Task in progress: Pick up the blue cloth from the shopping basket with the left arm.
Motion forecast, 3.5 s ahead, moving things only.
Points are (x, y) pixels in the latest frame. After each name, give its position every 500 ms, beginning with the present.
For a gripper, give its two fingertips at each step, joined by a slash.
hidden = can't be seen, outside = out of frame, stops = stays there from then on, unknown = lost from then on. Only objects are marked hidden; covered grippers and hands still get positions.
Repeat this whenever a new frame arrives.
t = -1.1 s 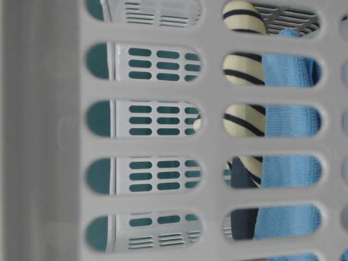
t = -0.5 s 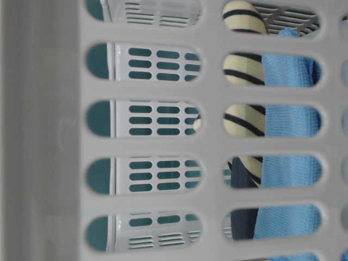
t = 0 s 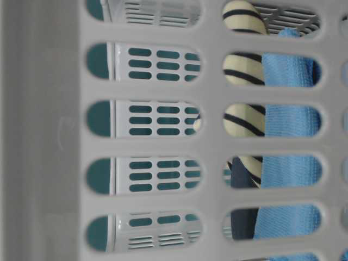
blue cloth: (298, 158) (298, 158) (300, 160) (306, 164) (298, 162) hidden hidden hidden
robot gripper: outside outside (230, 145)/(207, 142) (328, 148)/(288, 145) (315, 146)/(306, 144) outside outside outside

